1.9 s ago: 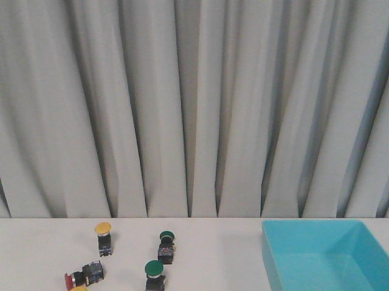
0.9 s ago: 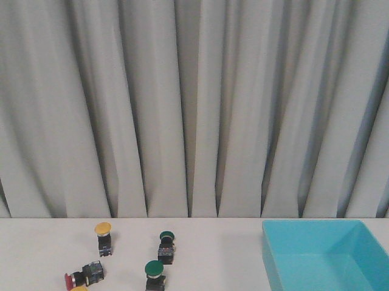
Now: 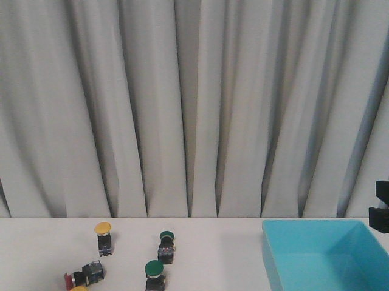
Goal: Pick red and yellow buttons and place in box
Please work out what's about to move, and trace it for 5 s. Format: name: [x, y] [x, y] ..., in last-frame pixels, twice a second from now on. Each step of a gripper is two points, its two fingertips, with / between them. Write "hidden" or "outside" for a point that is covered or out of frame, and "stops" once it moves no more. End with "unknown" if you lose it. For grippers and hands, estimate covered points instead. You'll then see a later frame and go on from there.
red mushroom push button: hidden hidden hidden hidden hidden hidden hidden [217, 242] [236, 242] [235, 245] [228, 250]
robot's left gripper: outside outside/[36, 191] [97, 266]/[125, 276] outside outside outside outside [204, 233]/[212, 248] [223, 230]/[228, 246] [226, 227]/[233, 241] [218, 238]/[227, 250]
robot's right gripper: [379, 192]/outside [355, 207]/outside [351, 211]/outside [345, 222]/[385, 217] [345, 225]/[384, 220] [343, 228]/[381, 224] [319, 239]/[353, 222] [255, 287]/[273, 239] outside/[247, 250] [225, 290]/[241, 245] [220, 285]/[231, 258]

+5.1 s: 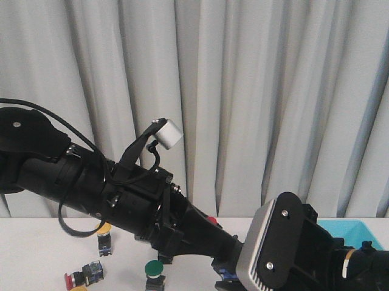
red mushroom push button: [226, 250] [225, 245] [242, 215] [290, 180] [334, 238] [313, 282] [308, 287] stops
robot's left gripper: [219, 236]/[228, 247] [232, 217]/[251, 233] [197, 130]/[222, 138] [113, 100]/[139, 122] [79, 135]/[106, 154] [79, 137]/[106, 156] [74, 146]/[102, 163] [80, 213]/[104, 228] [64, 275]/[84, 287] [66, 280]/[89, 290] outside
robot's right gripper: [220, 283]/[230, 257] [219, 270]/[231, 245] [219, 255]/[233, 233] [299, 178]/[318, 172] [321, 280]/[337, 278] outside [303, 237]/[326, 233] [326, 179]/[353, 172] [330, 179]/[358, 166] [322, 191]/[350, 175] [322, 191]/[350, 175]

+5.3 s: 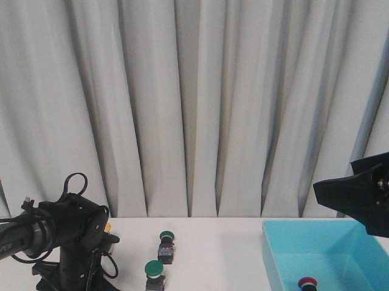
yellow mushroom push button: hidden hidden hidden [111, 235] [220, 196] [265, 169] [280, 173] [288, 172] [291, 169] [288, 174] [308, 135]
robot's left gripper: outside outside outside [97, 238]/[112, 243] [207, 187]/[218, 194] [247, 162]/[259, 160] [254, 168]/[267, 164] [268, 173]/[283, 168] [269, 169]/[284, 163] [267, 157]/[289, 152] [215, 115]/[237, 116]
robot's right gripper: [322, 191]/[350, 175] [322, 191]/[350, 175] [322, 191]/[350, 176] [320, 195]/[345, 172] [284, 205]/[298, 171] [279, 205]/[292, 170] [278, 196]/[291, 162] [275, 196]/[286, 169] [276, 196]/[283, 175] [275, 202]/[282, 180] [276, 186]/[286, 168]

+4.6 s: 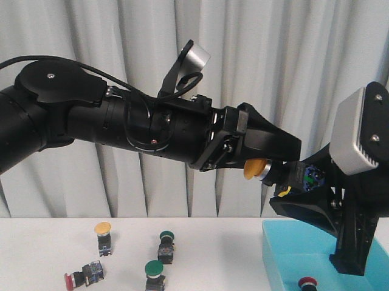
yellow mushroom push button: [287, 176] [315, 123] [340, 97] [351, 171] [347, 259] hidden hidden [342, 286] stops
robot's left gripper: [266, 158]/[292, 152] [171, 100]/[188, 104] [53, 94]/[53, 94] [52, 95]/[52, 95] [57, 120]/[57, 120] [59, 125]/[59, 125] [53, 119]/[53, 119] [53, 116]/[53, 116] [58, 102]/[58, 102] [58, 101]/[58, 101] [14, 98]/[14, 98]
robot's right gripper: [275, 203]/[282, 181] [279, 169]/[291, 153] [339, 111]/[360, 105] [342, 195]/[359, 193] outside outside [338, 266]/[366, 265] outside outside stops

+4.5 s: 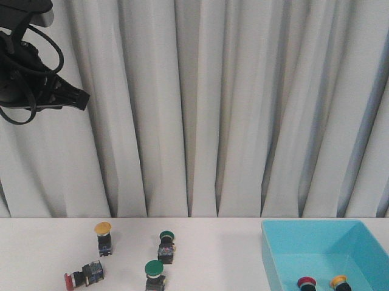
robot's left gripper: [58, 101]/[58, 101] [17, 96]/[17, 96] outside outside stops

